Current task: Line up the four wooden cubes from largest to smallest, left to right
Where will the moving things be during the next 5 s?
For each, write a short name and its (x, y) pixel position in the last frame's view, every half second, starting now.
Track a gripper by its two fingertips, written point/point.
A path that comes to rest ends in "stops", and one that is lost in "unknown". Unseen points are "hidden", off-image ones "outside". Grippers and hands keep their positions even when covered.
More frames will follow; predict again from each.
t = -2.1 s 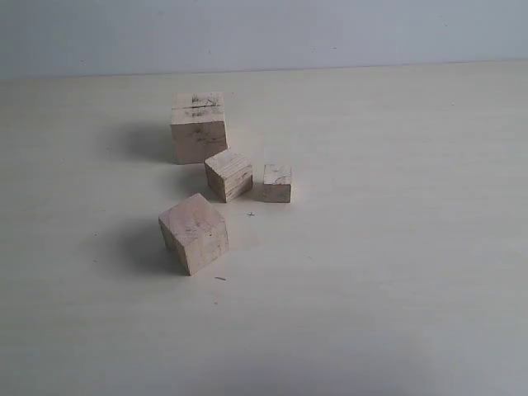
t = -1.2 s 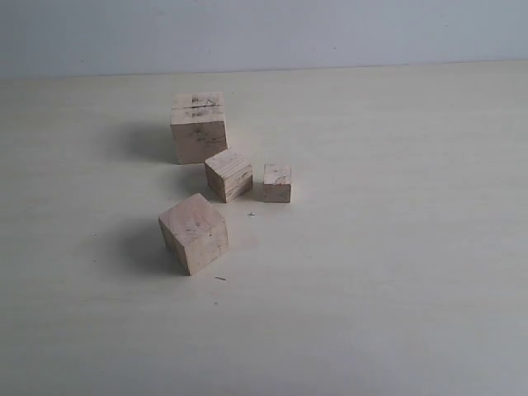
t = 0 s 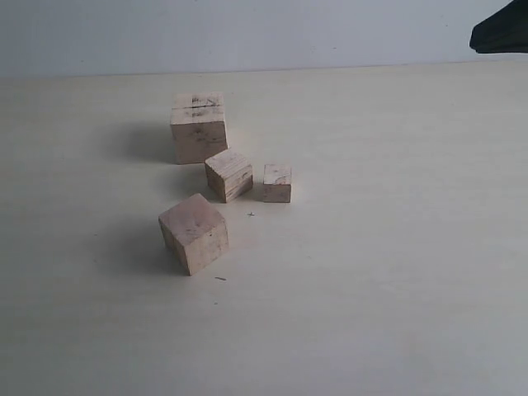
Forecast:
robot's right gripper: (476, 38)/(476, 38) (350, 31)/(369, 51) (175, 79)/(231, 82) (174, 103)/(237, 93) (130, 70)/(202, 59) (127, 74)/(196, 72) (163, 94)/(224, 93) (158, 100)/(218, 98) (149, 75)/(211, 65) (169, 93)/(227, 81) (172, 126)/(227, 113)

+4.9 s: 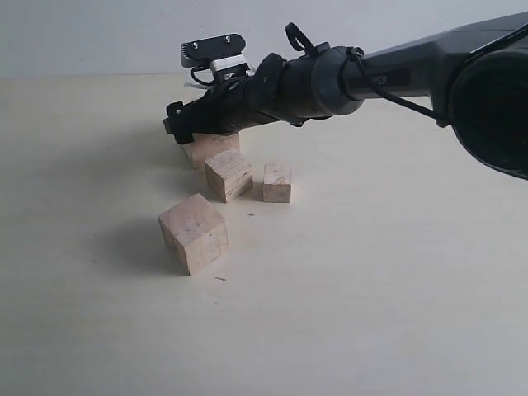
largest wooden cube: (206, 131) (202, 132) (148, 166) (95, 200) (120, 188) stops
second-largest pinkish wooden cube: (194, 233) (194, 233) (194, 233) (194, 233) (194, 233) (194, 233) (194, 233) (194, 233) (197, 231) (192, 212) (193, 193)
robot's right gripper: (173, 125)/(228, 112) (176, 133)/(225, 120) (155, 167)/(198, 139) (91, 229)/(108, 171) (121, 213)/(137, 159) (95, 170)/(127, 104) (160, 205)/(193, 167) (159, 223)/(210, 185) (181, 259)/(221, 225) (197, 239)/(217, 200) (207, 221)/(204, 178)

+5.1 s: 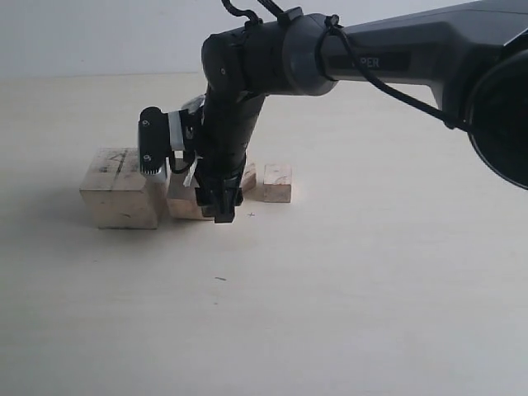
second-largest pinkish wooden cube: (193, 189) (185, 186) (176, 189) stops
robot's right gripper: (209, 215)/(206, 172) (201, 213)/(199, 171) (191, 218)/(192, 175) (193, 225)/(197, 175) (188, 198)/(198, 145) (216, 162)/(243, 125) (213, 149)/(261, 114) (220, 170)/(267, 140) (218, 181)/(256, 157) (220, 179)/(253, 158) (228, 183)/(256, 159)

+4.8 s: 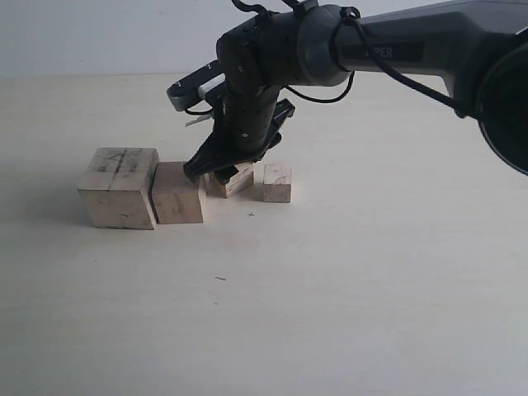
medium-small grained wooden cube: (230, 173) (233, 192) (224, 195) (215, 190) (213, 189) (216, 190) stops
robot's right gripper: (221, 179)/(252, 158) (249, 191)/(270, 163) (230, 207)/(241, 176) (228, 199)/(229, 165) (224, 198)/(225, 164) (221, 203)/(230, 156) (241, 184)/(252, 151) (283, 158)/(299, 133) (276, 150)/(296, 121) (277, 182)/(295, 154) (279, 197)/(293, 175)

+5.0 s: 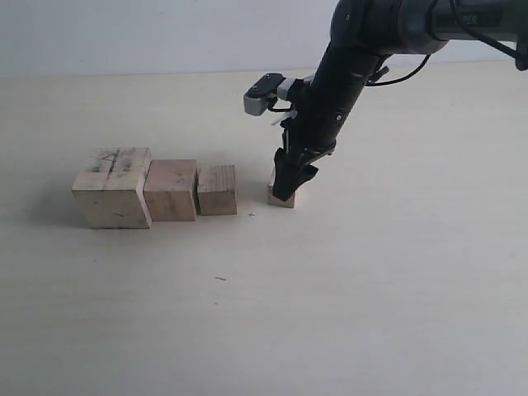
medium-small grained wooden cube: (217, 190) (217, 190) (217, 190) (217, 190) (217, 190) (217, 190) (211, 190) (204, 188) stops
smallest wooden cube: (283, 187) (281, 188) (280, 189) (280, 189) (280, 188) (266, 191) (246, 195) (238, 194) stops
robot's right gripper: (279, 197)/(293, 175) (280, 193)/(291, 176) (274, 196)/(289, 172) (268, 196)/(285, 172) (275, 199)/(287, 182) (267, 199)/(272, 179) (242, 213)/(242, 189) (238, 210)/(240, 186) (248, 190)/(262, 152) (264, 198)/(271, 184) (260, 215)/(260, 215)

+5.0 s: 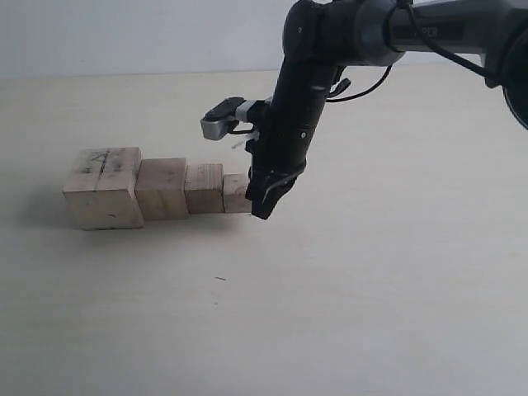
robot's right gripper: (260, 215)/(260, 215) (252, 227)/(252, 227) (248, 218)/(248, 218) (244, 218)/(244, 217) (276, 209)/(276, 209) (267, 202)/(268, 202) (259, 202)/(259, 202) (256, 202)/(256, 202) (288, 125)/(288, 125) (323, 56)/(324, 56) outside

